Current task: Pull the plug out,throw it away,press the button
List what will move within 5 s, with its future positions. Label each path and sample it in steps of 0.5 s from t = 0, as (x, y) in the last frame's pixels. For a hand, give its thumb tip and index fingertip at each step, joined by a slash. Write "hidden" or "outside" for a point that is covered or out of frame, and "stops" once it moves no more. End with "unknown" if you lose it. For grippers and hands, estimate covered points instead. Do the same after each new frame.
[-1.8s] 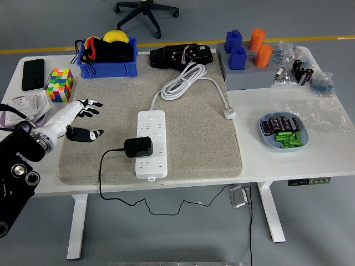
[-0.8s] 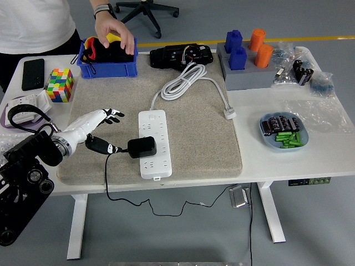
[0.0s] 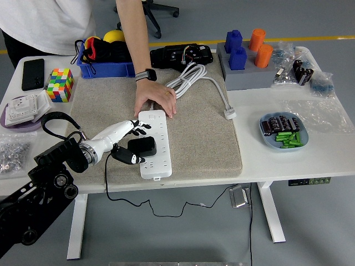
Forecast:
black power adapter plug: (142, 147) (142, 147) (143, 146) (123, 137) (107, 131) (106, 137) stops
white and black robot hand: (144, 160)/(150, 127) (148, 156)/(154, 135) (150, 155)/(154, 134) (131, 144)/(132, 125) (115, 136)/(114, 116) (125, 133)/(120, 101) (147, 124)/(139, 89) (155, 126)/(156, 102) (155, 129)/(161, 115) (150, 125)/(155, 115) (147, 121)/(155, 117)
human hand with watch: (136, 116)/(171, 117) (136, 117)/(168, 119) (136, 116)/(169, 119) (142, 113)/(171, 114) (147, 109)/(172, 111) (149, 107)/(166, 113) stops

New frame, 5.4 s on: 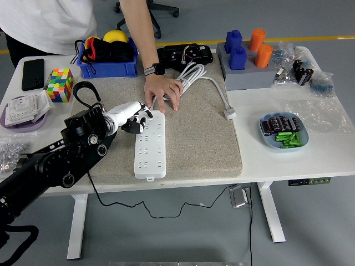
white and black robot hand: (144, 119)/(152, 117) (143, 119)/(151, 118) (144, 104)/(152, 100) (95, 86)/(99, 74) (62, 90)/(52, 64) (60, 90)/(37, 71) (61, 95)/(38, 74) (58, 93)/(34, 72) (60, 96)/(37, 74) (63, 95)/(39, 74) (62, 93)/(39, 72)
human hand with watch: (149, 107)/(163, 112) (149, 107)/(163, 113) (149, 107)/(163, 113) (134, 59)/(149, 63) outside outside outside outside outside outside outside

